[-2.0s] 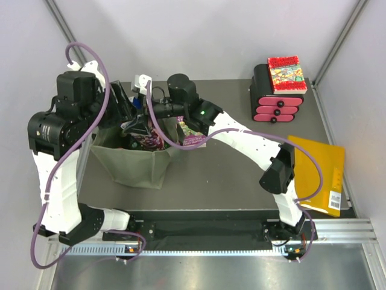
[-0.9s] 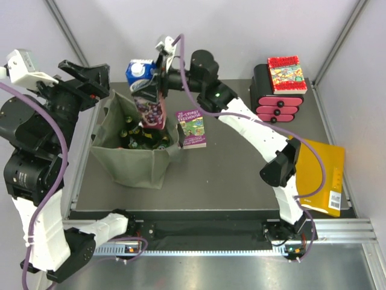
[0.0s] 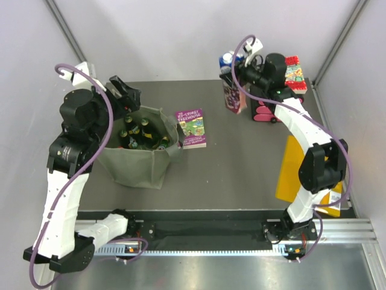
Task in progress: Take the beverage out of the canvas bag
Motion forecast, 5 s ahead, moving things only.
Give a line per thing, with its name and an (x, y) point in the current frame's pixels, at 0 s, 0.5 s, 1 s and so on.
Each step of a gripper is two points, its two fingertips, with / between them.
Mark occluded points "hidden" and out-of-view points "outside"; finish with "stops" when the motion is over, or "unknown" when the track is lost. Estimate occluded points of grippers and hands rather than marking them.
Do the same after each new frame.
grape juice carton: (233, 83) (234, 93) (238, 95) (241, 97) stops
robot's left gripper: (118, 99)/(138, 90) (122, 105)/(142, 96) (123, 107)/(143, 98) (128, 109)/(147, 100) (126, 120)/(146, 112) (123, 127)/(144, 120) (128, 126)/(149, 122) (133, 126)/(150, 123) (140, 124)/(152, 123) (144, 121)/(150, 120) (140, 118)/(146, 118)
robot's right gripper: (220, 74)/(230, 68) (223, 83)/(232, 78) (227, 88)/(241, 81) (232, 76)/(250, 65) (208, 89)/(215, 67) (176, 125)/(174, 120) (159, 156)/(158, 154) (160, 166)/(159, 164) (159, 164)/(158, 163) (158, 164)/(157, 162) (159, 161)/(156, 148)

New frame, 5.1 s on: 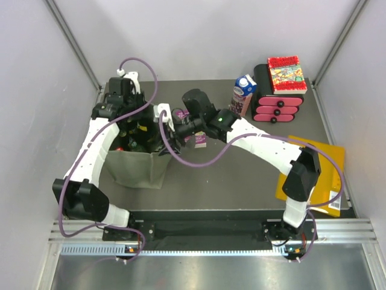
green glass bottle: (144, 129) (142, 125) (141, 123) (142, 125) (141, 126) (143, 125) (142, 125) (143, 125) (147, 118) (152, 101) (174, 84)
robot's left gripper: (139, 112)/(145, 112) (135, 106)/(142, 106) (131, 104)/(139, 103) (130, 105)/(137, 104) (128, 106)/(135, 104) (129, 103)/(136, 101) (128, 99)/(138, 94) (125, 93)/(137, 85) (98, 96)/(116, 86) (101, 110)/(118, 100) (102, 114)/(120, 105)
robot's right gripper: (158, 154)/(156, 141) (147, 127)/(148, 114) (141, 128)/(145, 115) (130, 124)/(136, 110) (127, 120)/(131, 112) (125, 116)/(129, 108) (126, 113)/(129, 106) (129, 115)/(132, 109) (134, 111)/(137, 105) (136, 90)/(139, 84) (158, 64)/(162, 58)

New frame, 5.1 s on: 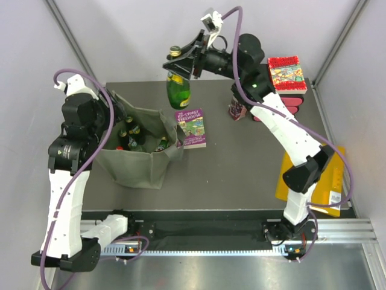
green glass bottle: (178, 81) (203, 108) (218, 125) (228, 127) (242, 124) (255, 126) (260, 127) stops
robot's left gripper: (103, 115)/(120, 106) (106, 115)/(123, 106) (108, 114)/(125, 106) (111, 115)/(128, 106) (114, 116)/(130, 108) (116, 116)/(132, 108) (117, 117)/(133, 108) (117, 124)/(133, 117) (124, 129)/(139, 125) (120, 122)/(133, 118) (123, 118)/(133, 116)
robot's right gripper: (163, 64)/(167, 57) (194, 93)/(198, 87) (210, 111)/(215, 106) (221, 115)/(226, 110) (236, 114)/(241, 110) (253, 114)/(258, 111) (251, 112)/(269, 104) (248, 100)/(266, 86) (241, 109)/(256, 94) (234, 113)/(248, 97) (232, 114)/(245, 99)

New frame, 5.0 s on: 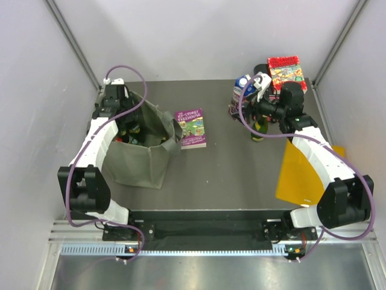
green glass bottle: (134, 130) (134, 129) (134, 126) (132, 123) (134, 124) (135, 123) (136, 125) (137, 126) (138, 127) (138, 129) (146, 116)
cola bottle with red cap: (124, 152) (124, 152) (121, 151) (116, 145) stops
robot's left gripper: (123, 118)/(133, 116) (126, 119)/(132, 118) (121, 111)/(128, 109) (119, 109)/(126, 107) (120, 109)/(127, 107) (120, 108)/(127, 106) (119, 109)/(126, 106) (122, 110)/(129, 107) (123, 110)/(129, 107) (114, 101)/(128, 94) (96, 100)/(114, 91)
robot's right gripper: (232, 114)/(245, 99) (232, 114)/(245, 99) (225, 117)/(237, 100) (201, 119)/(208, 98) (164, 123)/(167, 100) (132, 126)/(134, 107) (127, 129)/(132, 110) (124, 130)/(129, 114) (124, 125)/(127, 114) (125, 126)/(129, 117) (129, 113)/(133, 105)

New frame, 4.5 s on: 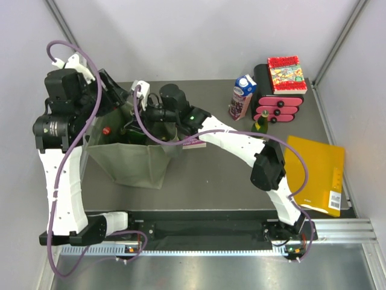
green glass bottle: (138, 129) (146, 114) (161, 96) (188, 89) (210, 105) (215, 104) (212, 101) stops
robot's left gripper: (113, 101)/(128, 93) (95, 101)/(114, 92) (100, 107)/(118, 98) (102, 109)/(120, 101) (103, 111)/(120, 103) (105, 113)/(122, 104) (106, 113)/(123, 105) (105, 114)/(123, 105) (103, 122)/(122, 111) (101, 133)/(119, 124) (100, 134)/(116, 126)
robot's right gripper: (125, 126)/(129, 117) (130, 112)/(134, 104) (145, 81)/(149, 73) (180, 70)/(185, 62) (204, 104)/(210, 98) (206, 97)/(212, 92) (205, 89)/(210, 86) (201, 84)/(212, 75) (195, 78)/(208, 61) (186, 114)/(190, 93) (172, 133)/(172, 122)

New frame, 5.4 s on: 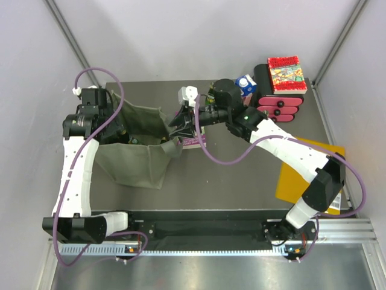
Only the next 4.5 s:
cola bottle with red cap: (116, 146) (116, 146) (116, 146) (116, 146) (116, 145) (118, 141) (123, 139) (128, 137) (133, 135) (134, 136)
robot's left gripper: (103, 135)/(116, 128) (102, 132)/(115, 126) (104, 131)/(114, 127) (108, 131)/(113, 129) (109, 129)/(115, 127) (104, 122)/(111, 120) (100, 113)/(107, 111) (107, 111)/(114, 108) (112, 109)/(119, 107) (112, 109)/(119, 107)
robot's right gripper: (169, 134)/(168, 126) (168, 137)/(167, 129) (168, 136)/(167, 129) (168, 136)/(167, 129) (168, 137)/(167, 126) (152, 135)/(151, 122) (122, 132)/(122, 115) (112, 129)/(116, 113) (107, 125)/(111, 113) (109, 122)/(111, 115)

